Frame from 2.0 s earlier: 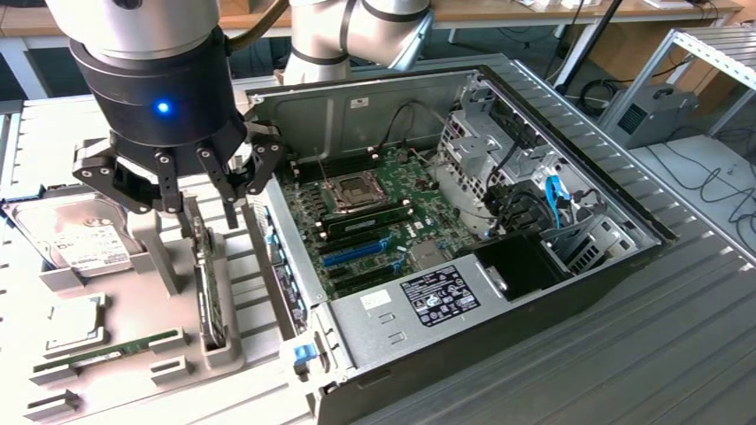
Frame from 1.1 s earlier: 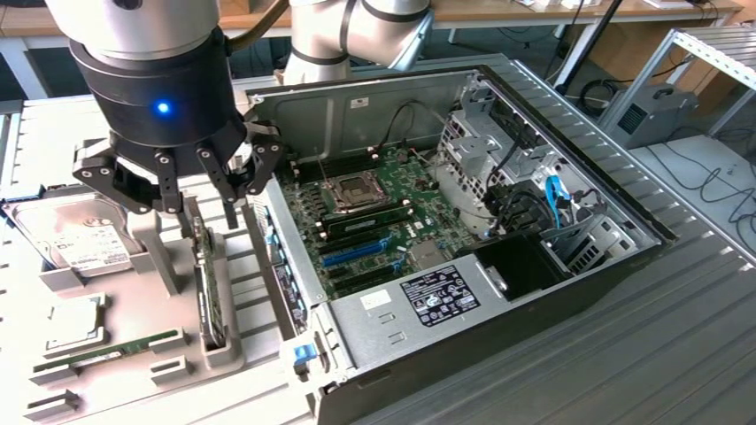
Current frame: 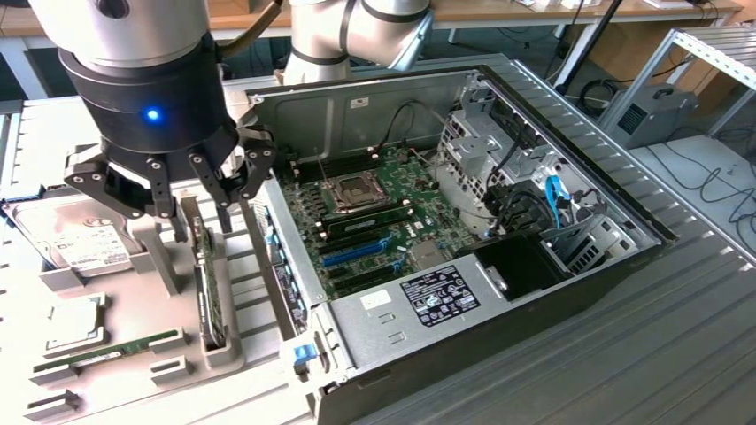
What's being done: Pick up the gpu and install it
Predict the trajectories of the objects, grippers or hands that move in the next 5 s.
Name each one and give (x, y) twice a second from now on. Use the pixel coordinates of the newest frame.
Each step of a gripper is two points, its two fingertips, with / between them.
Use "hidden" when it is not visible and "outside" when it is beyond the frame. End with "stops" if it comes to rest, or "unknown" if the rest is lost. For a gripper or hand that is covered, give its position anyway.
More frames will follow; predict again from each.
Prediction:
gripper: (226, 226)/(186, 234) (225, 227)/(185, 235) (224, 228)/(184, 236) (222, 229)/(183, 237) (222, 229)/(183, 237) (221, 230)/(182, 238) (218, 234)/(179, 242) (217, 237)/(178, 244) (215, 240)/(176, 248) stops

